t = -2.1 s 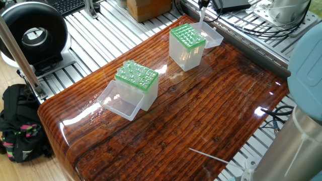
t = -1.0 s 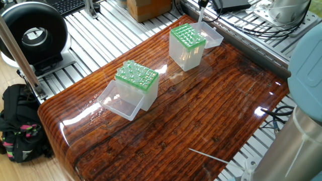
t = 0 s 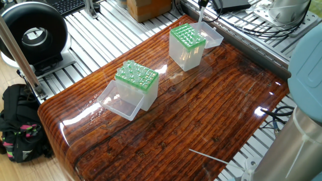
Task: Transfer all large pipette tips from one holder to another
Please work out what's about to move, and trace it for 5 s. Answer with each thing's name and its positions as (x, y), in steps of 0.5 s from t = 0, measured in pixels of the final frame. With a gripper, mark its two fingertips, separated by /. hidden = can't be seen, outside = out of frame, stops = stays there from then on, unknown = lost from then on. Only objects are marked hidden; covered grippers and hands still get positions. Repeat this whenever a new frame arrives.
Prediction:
large clear pipette tip: (200, 23) (200, 23) (200, 22) (200, 23) (200, 23) (200, 23) (200, 23) (199, 23) (199, 23) (197, 27) (193, 46)
gripper: (199, 6)/(199, 5) (199, 7)/(200, 6) (200, 8)/(201, 7) (201, 8)/(202, 7) (201, 9)/(202, 7) (200, 9)/(201, 7) (198, 9)/(199, 8) (197, 12)/(198, 10) (196, 14)/(199, 9) (196, 15)/(199, 10) (190, 16)/(193, 12)

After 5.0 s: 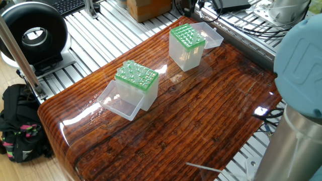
gripper: (186, 18)/(189, 14) (182, 22)/(186, 18) (181, 23)/(184, 19) (180, 22)/(184, 19) (174, 26)/(178, 22) (164, 38)/(170, 34) (153, 54)/(160, 51) (143, 57)/(150, 54) (139, 61)/(145, 57) (141, 67)/(146, 62) (139, 67)/(144, 62)

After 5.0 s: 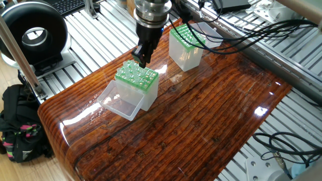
gripper: (139, 68)/(144, 62) (139, 71)/(144, 65) (140, 73)/(145, 67) (143, 58)/(148, 53) (152, 42)/(156, 37) (149, 41)/(154, 35) (152, 41)/(154, 38) (151, 43)/(154, 37) (140, 50)/(143, 44) (124, 63)/(127, 58) (128, 66)/(132, 61)

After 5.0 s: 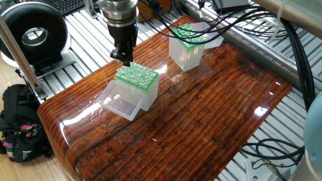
gripper: (126, 66)/(129, 60) (128, 66)/(132, 61) (124, 66)/(128, 61) (133, 70)/(137, 64) (135, 66)/(139, 60) (138, 69)/(143, 62) (138, 70)/(142, 63) (139, 70)/(143, 64) (140, 73)/(144, 66) (141, 75)/(145, 69) (141, 77)/(145, 70)

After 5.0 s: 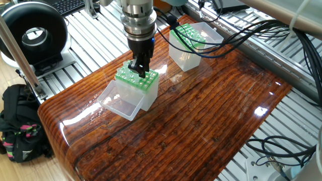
large clear pipette tip: (142, 82) (142, 82) (142, 82) (142, 82) (142, 82) (142, 83) (142, 83) (142, 83) (142, 83) (143, 69) (146, 69)
green-topped tip holder with clear lid: (132, 90) (132, 90) (132, 90) (132, 90) (132, 90) (132, 91) (131, 92) (131, 92) (131, 92) (131, 90) (138, 89)
gripper: (142, 77)/(146, 71) (140, 78)/(144, 71) (140, 77)/(144, 70) (140, 75)/(143, 70) (140, 74)/(142, 70) (140, 73)/(141, 72) (141, 72)/(142, 72) (143, 67)/(143, 66) (142, 56)/(142, 55) (144, 53)/(144, 53) (145, 55)/(145, 54)

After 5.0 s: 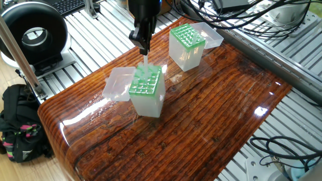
large clear pipette tip: (146, 69) (146, 69) (146, 69) (146, 69) (155, 76) (181, 52) (175, 53) (172, 49) (172, 49) (169, 32) (169, 32)
green-topped tip holder with clear lid: (138, 89) (141, 90) (141, 90) (141, 90) (152, 95) stops
gripper: (145, 55)/(145, 55) (148, 58)/(149, 58) (149, 62)/(149, 61) (158, 58)/(158, 58) (175, 48)/(175, 48) (177, 36)/(177, 36) (171, 38)/(171, 37) (167, 31)/(167, 31) (164, 17)/(164, 17) (166, 16)/(166, 16) (165, 12)/(165, 12)

